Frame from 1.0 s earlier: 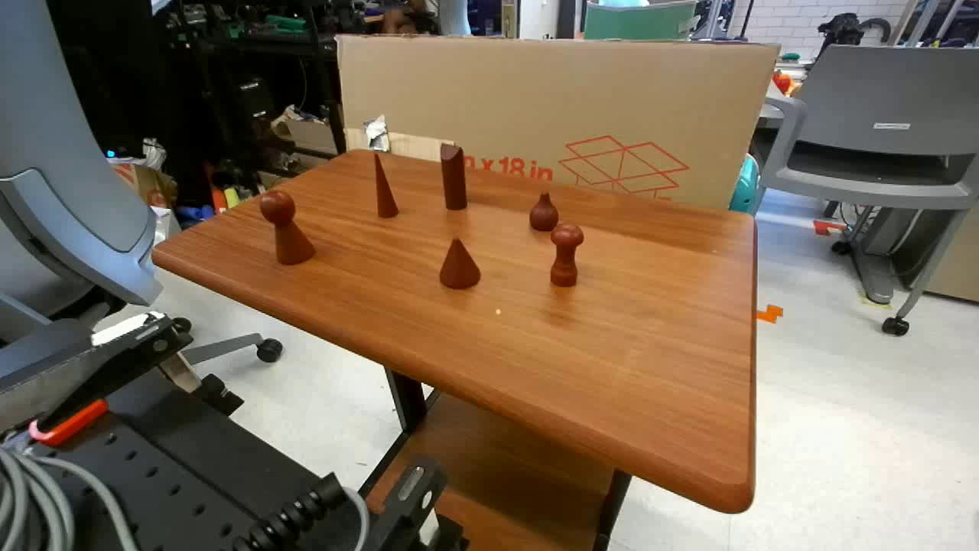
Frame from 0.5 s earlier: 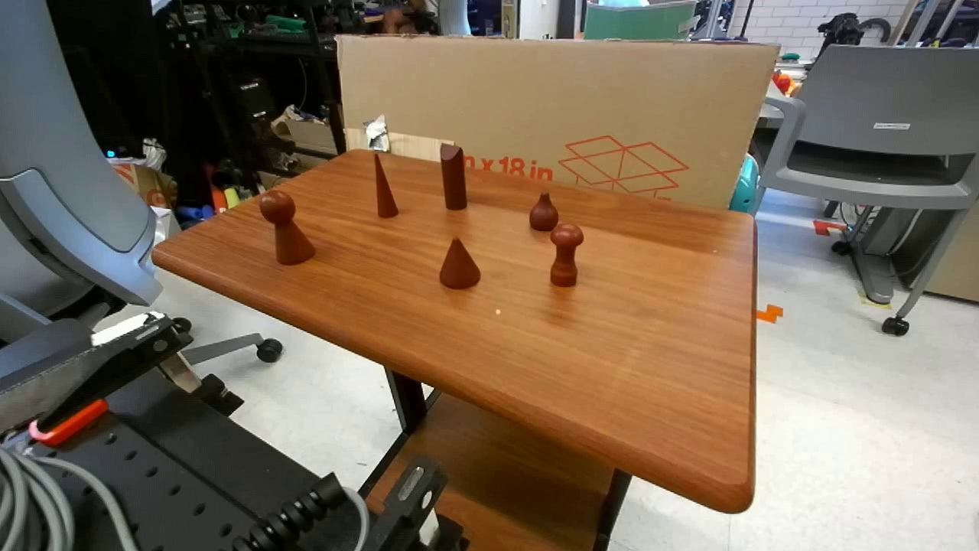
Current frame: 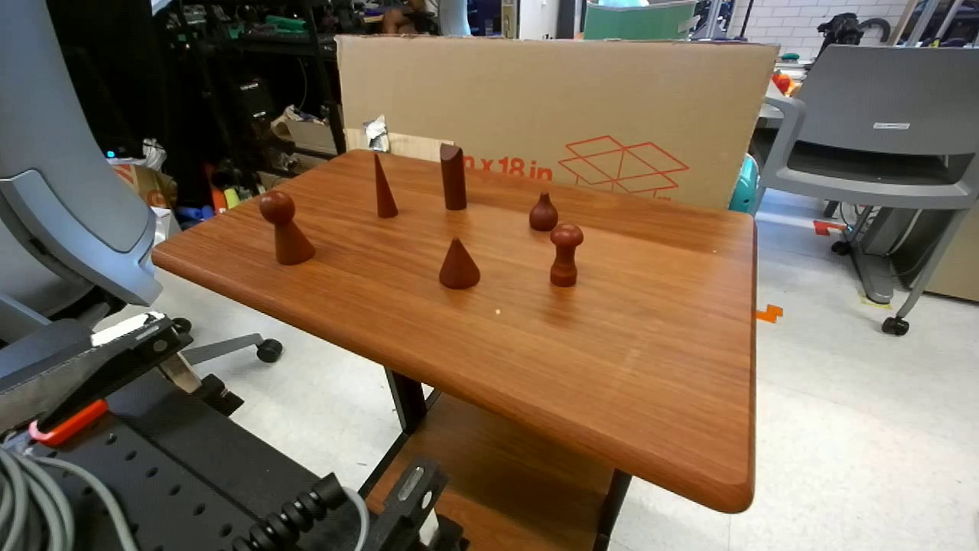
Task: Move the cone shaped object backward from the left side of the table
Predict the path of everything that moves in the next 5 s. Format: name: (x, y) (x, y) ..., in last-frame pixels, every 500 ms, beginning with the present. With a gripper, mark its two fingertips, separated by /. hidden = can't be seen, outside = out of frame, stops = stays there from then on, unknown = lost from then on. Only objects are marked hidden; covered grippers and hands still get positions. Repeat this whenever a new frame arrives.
tall narrow wooden cone: (384, 190) (384, 190) (384, 190) (384, 190) (384, 190) (384, 190) (379, 193) (369, 198) (359, 204) (308, 234) (298, 246)
black robot gripper: outside outside outside (303, 50)/(362, 55) (320, 95)/(378, 101) (338, 140)/(393, 147) (346, 166)/(393, 172) (346, 175)/(378, 178) (346, 184)/(363, 184) (295, 210)/(311, 210) (281, 219)/(299, 219)

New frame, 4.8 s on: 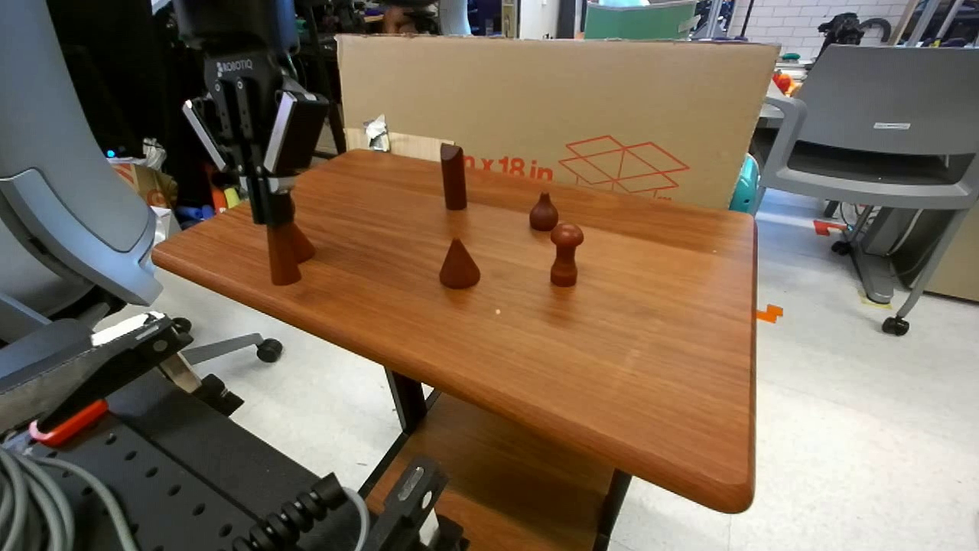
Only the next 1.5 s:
tall narrow wooden cone: (280, 249) (326, 241) (353, 248) (369, 251)
black robot gripper: (263, 223)/(281, 223) (308, 212)/(326, 213) (335, 220)/(352, 220) (352, 223)/(370, 224)

